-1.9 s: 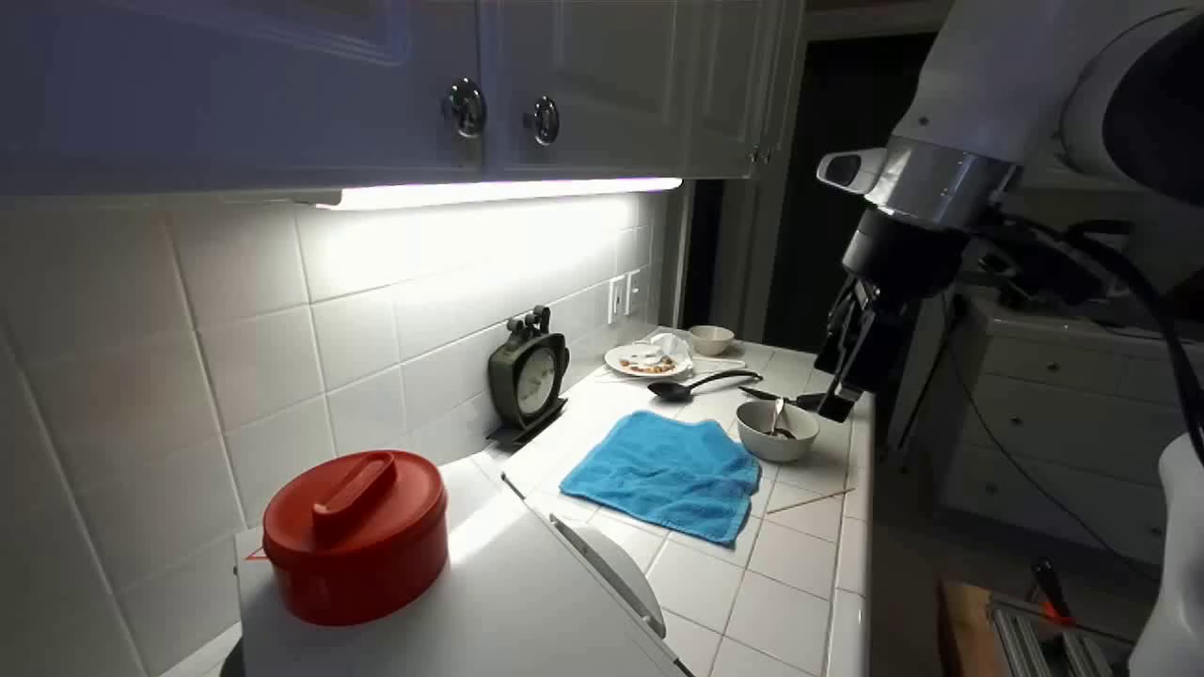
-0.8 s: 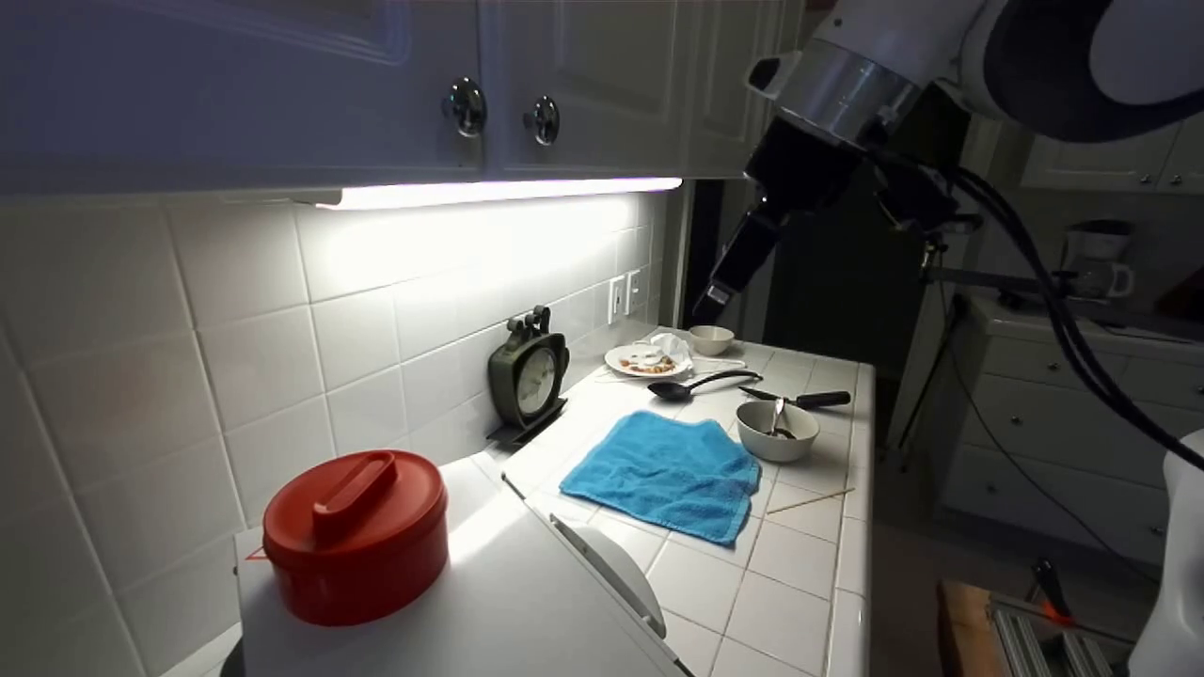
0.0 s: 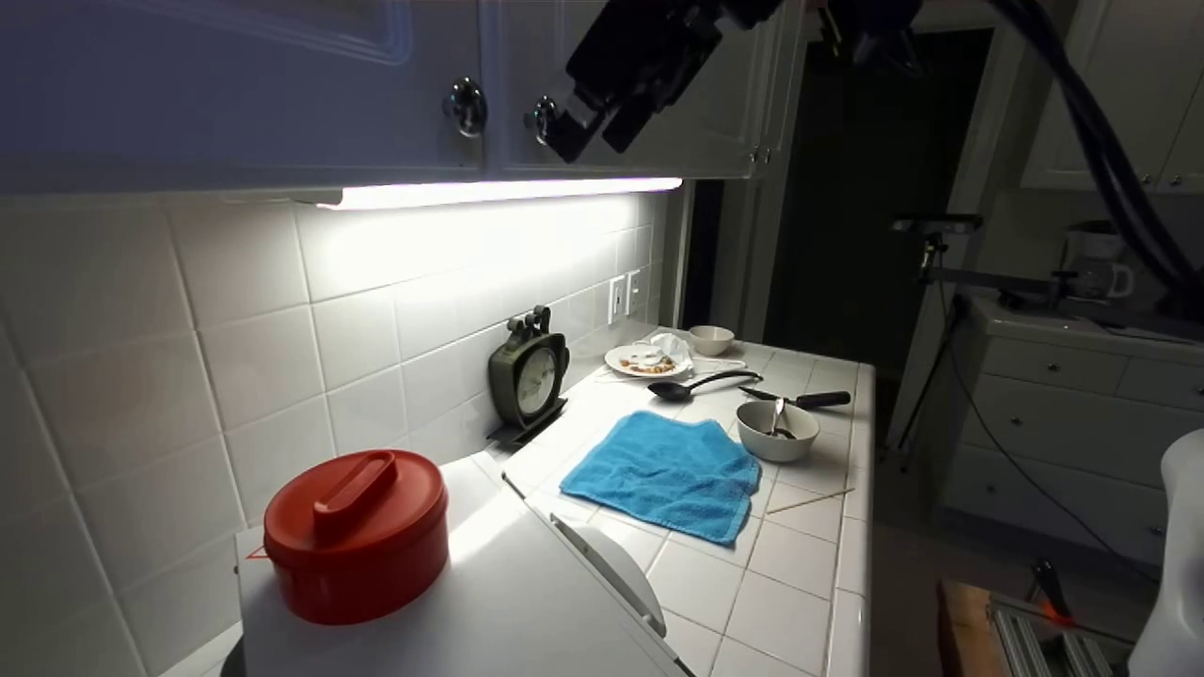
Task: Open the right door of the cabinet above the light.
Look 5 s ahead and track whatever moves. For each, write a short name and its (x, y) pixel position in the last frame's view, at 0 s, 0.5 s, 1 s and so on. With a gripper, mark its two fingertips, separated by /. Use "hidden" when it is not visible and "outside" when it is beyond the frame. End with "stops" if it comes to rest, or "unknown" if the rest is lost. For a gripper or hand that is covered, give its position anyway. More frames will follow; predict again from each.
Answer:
white cabinet door with round knob: (583, 85) (583, 85) (583, 85) (583, 85) (583, 85) (583, 85) (583, 85) (595, 87) (623, 88) (671, 90) (720, 92)
gripper: (611, 142)/(562, 150) (564, 103)/(507, 109) (563, 108)/(510, 115) (569, 145)/(516, 159) (563, 120)/(503, 133) (552, 121)/(520, 129) (555, 120)/(528, 128) (578, 119)/(558, 129) (630, 121)/(617, 131) (692, 124)/(690, 134) (761, 129)/(774, 139)

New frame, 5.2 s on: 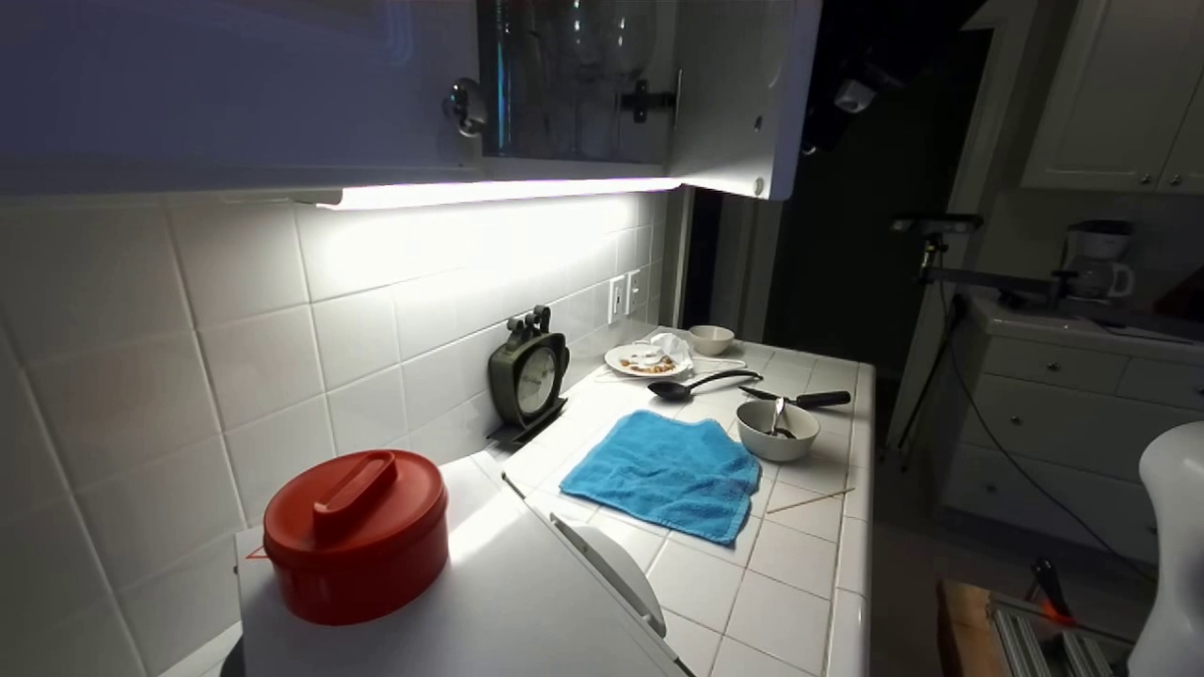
white cabinet door with round knob: (739, 92) (773, 93) (806, 94) (834, 94) (852, 94) (866, 94) stops
gripper: (791, 131)/(809, 141) (832, 133)/(856, 143) (879, 137)/(912, 146) (926, 141)/(965, 149) (955, 145)/(996, 152) (981, 135)/(1064, 144) (1082, 90)/outside (1122, 62)/outside (1109, 62)/outside (1061, 64)/(1199, 79) (1043, 69)/(1160, 87)

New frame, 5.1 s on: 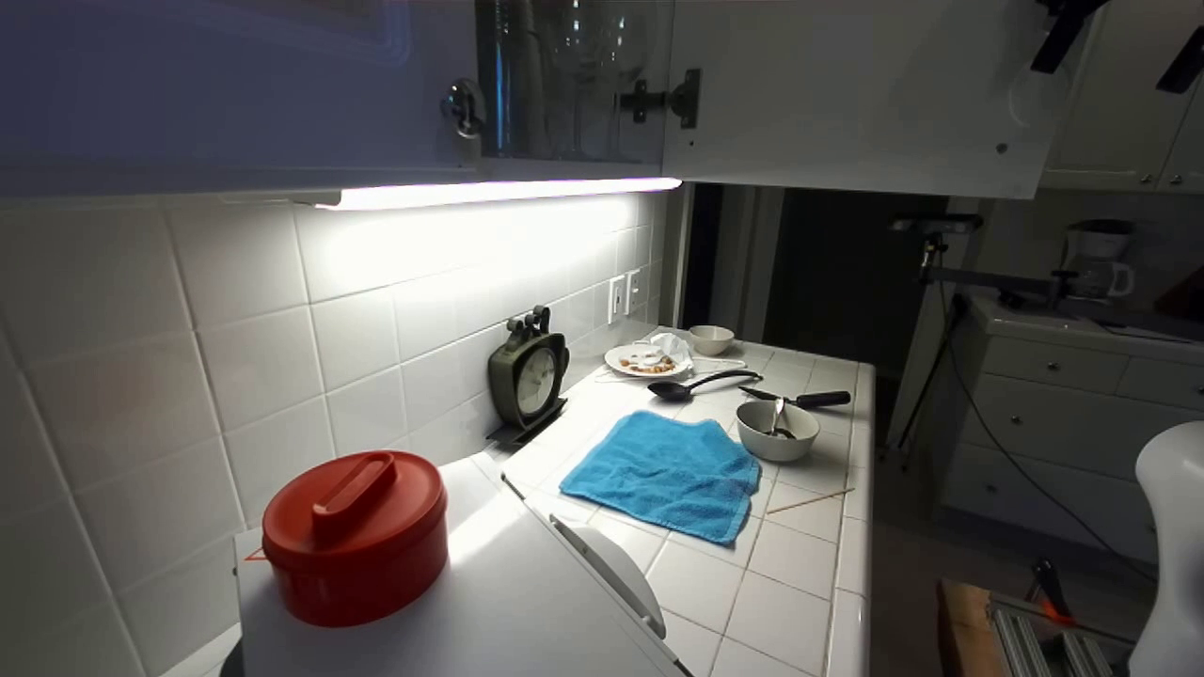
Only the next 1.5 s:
gripper: (1041, 70)/(1153, 89) (1028, 73)/(1125, 93) (960, 61)/(1033, 86) (908, 70)/(928, 89)

